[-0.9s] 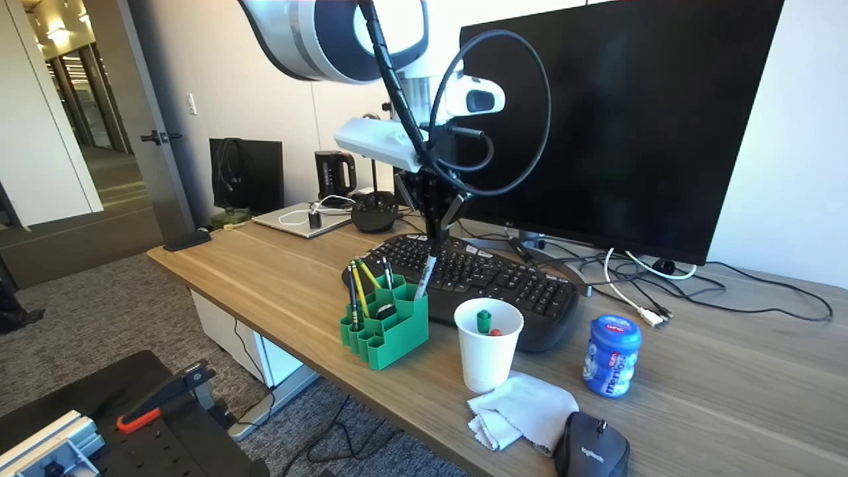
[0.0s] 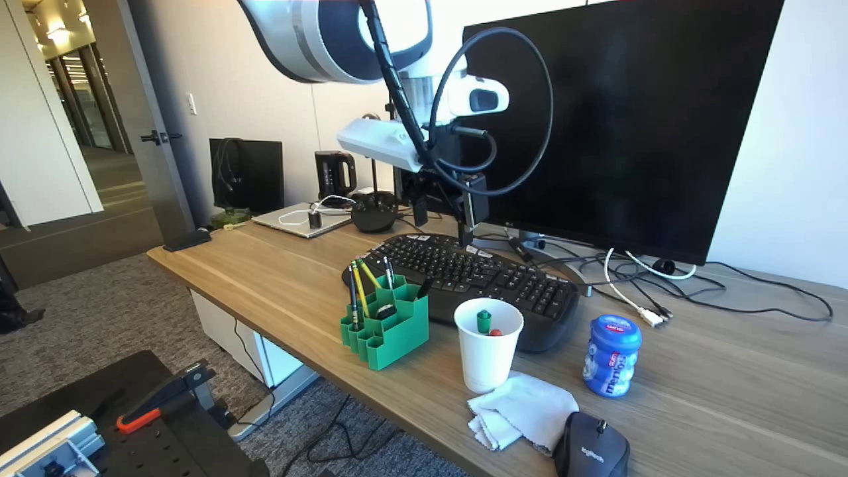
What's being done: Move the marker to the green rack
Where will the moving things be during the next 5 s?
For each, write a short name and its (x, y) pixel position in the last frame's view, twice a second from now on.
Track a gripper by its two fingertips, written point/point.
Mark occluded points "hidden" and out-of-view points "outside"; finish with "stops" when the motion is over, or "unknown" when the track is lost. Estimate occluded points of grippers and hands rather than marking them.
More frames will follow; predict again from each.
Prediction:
gripper: (464, 244)/(423, 226) (489, 250)/(448, 233) (481, 258)/(441, 242) (478, 238)/(424, 222) (486, 245)/(421, 224) (510, 233)/(444, 216) (492, 237)/(426, 220) (468, 244)/(404, 225) (450, 244)/(387, 226) stops

